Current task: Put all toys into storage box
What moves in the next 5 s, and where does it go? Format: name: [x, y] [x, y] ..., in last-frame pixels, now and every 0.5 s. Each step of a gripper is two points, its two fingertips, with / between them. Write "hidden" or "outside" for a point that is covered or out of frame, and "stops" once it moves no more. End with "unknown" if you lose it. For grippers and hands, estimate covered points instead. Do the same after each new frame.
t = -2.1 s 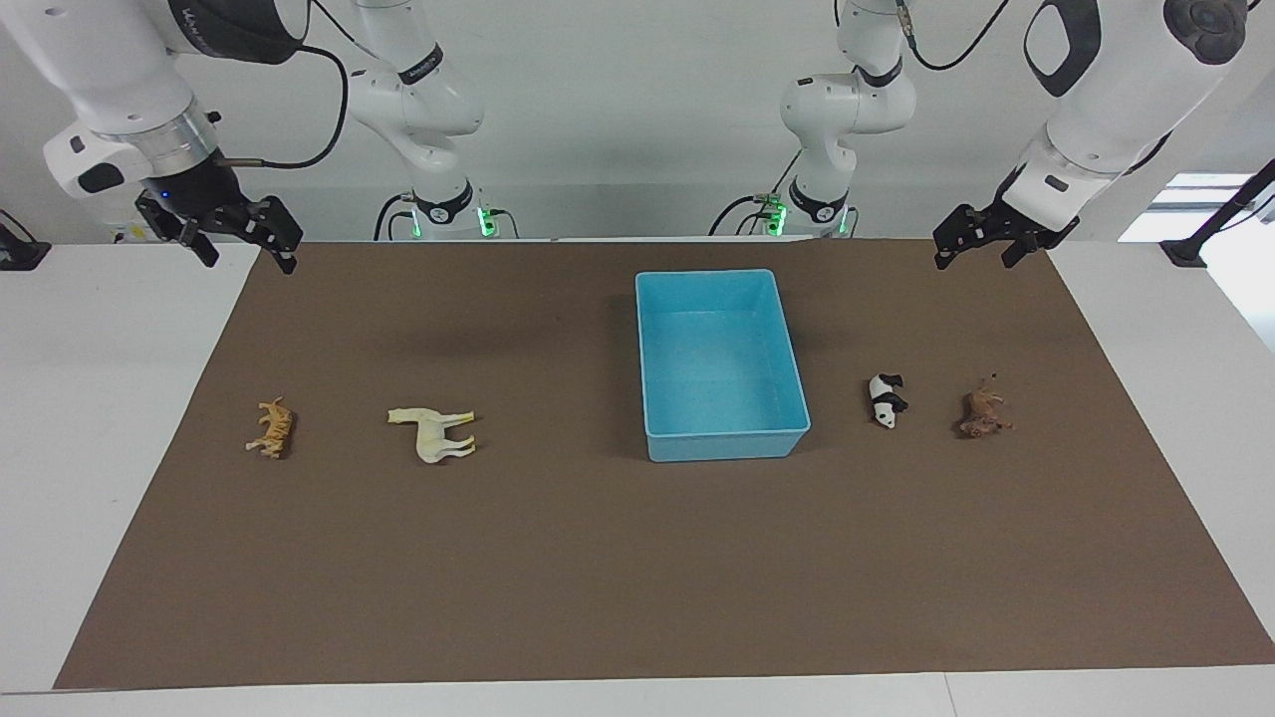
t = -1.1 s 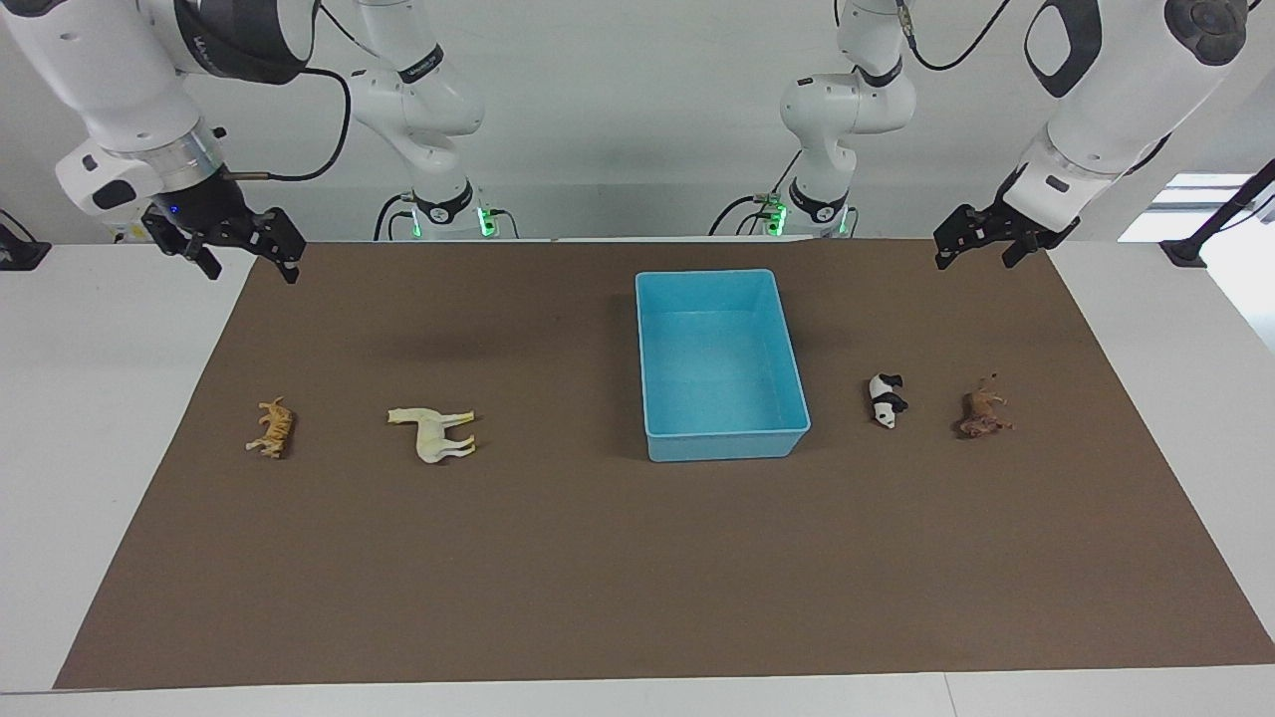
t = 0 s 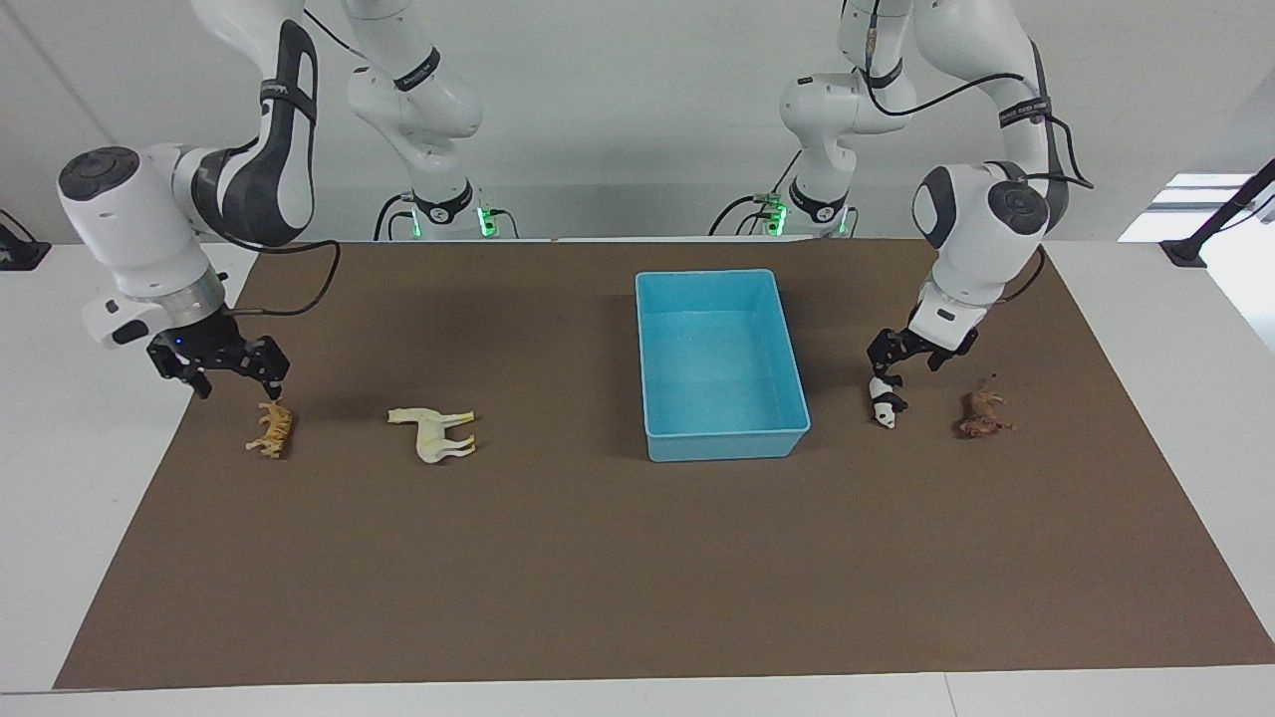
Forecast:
orange toy tiger: [273, 428] [273, 428] [273, 428] [273, 428] [273, 428] [276, 430] [292, 415] [535, 349] [652, 355] [679, 410] [672, 416]
black and white toy panda: [887, 400] [887, 400] [887, 400] [884, 399] [881, 399] [807, 368] [715, 379] [699, 380] stops
robot's left gripper: [881, 374]/[931, 368] [860, 383]/[907, 376] [859, 390]/[904, 384] [864, 394]/[891, 391] [847, 372]/[876, 366] [728, 349]/[756, 339] [750, 337]/[799, 319] [928, 346]/[982, 341] [984, 382]/[1037, 379] [972, 400]/[1023, 396] [959, 401]/[1005, 397]
robot's right gripper: [207, 395]/[273, 396] [231, 428]/[293, 428] [246, 423]/[304, 423] [247, 424]/[303, 425] [253, 434]/[303, 435] [274, 442]/[293, 442] [279, 420]/[301, 419] [528, 345]/[552, 346] [678, 354]/[698, 354] [666, 357]/[715, 360] [534, 393]/[598, 392]

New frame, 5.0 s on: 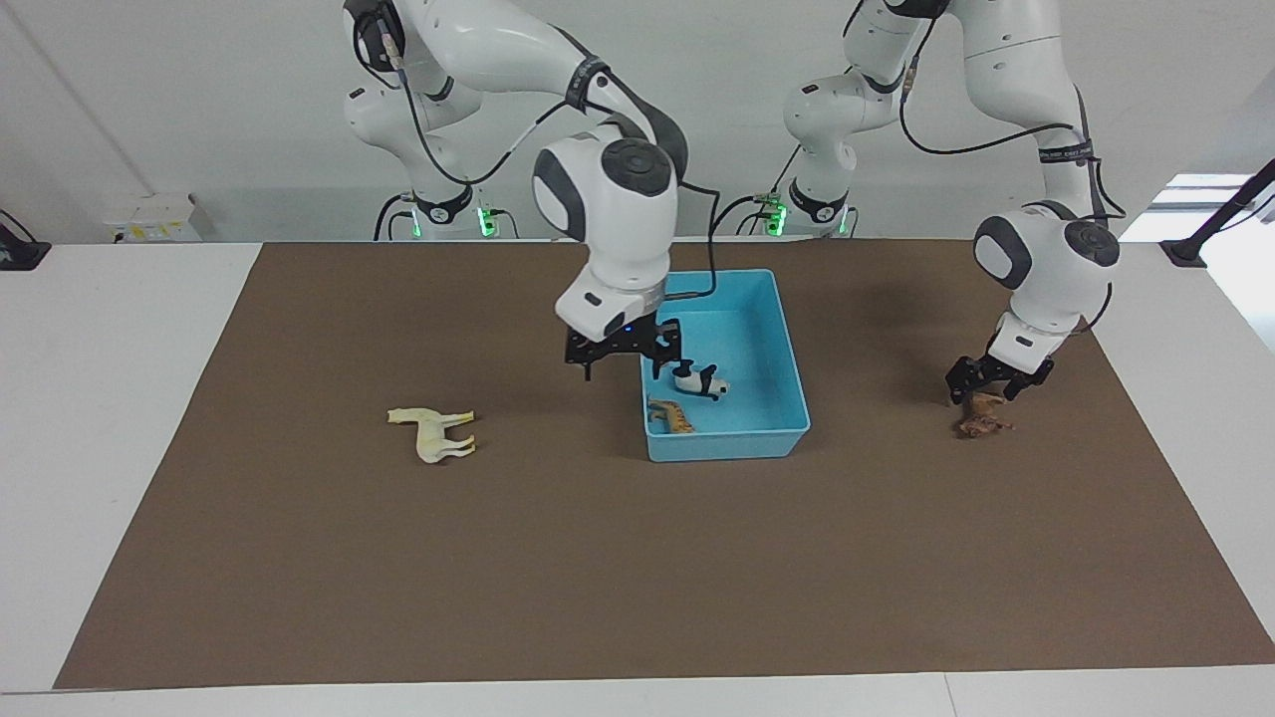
cream toy horse: [434, 432] [434, 432] [434, 432] [427, 435] [432, 407] [438, 379] [600, 323] [704, 366] [718, 369] stops
brown toy lion: [982, 412] [992, 414] [990, 412] [856, 333] [800, 343] [744, 354] stops
robot's left gripper: [959, 401]/[1005, 397] [974, 407]/[990, 405] [962, 403]/[969, 402] [819, 330]/[826, 327] [732, 324]/[754, 314] [757, 326]/[800, 302] [925, 292]/[977, 271] [933, 285]/[989, 270] [934, 286]/[993, 274] [931, 287]/[990, 278] [940, 274]/[1001, 265]
robot's right gripper: [527, 396]/[591, 395] [407, 444]/[469, 441] [400, 438]/[457, 431] [408, 447]/[437, 442] [419, 437]/[445, 432] [490, 348]/[519, 346] [670, 323]/[696, 321] [685, 357]/[728, 357] [572, 372]/[639, 374] [368, 396]/[442, 401] [255, 317]/[331, 318]

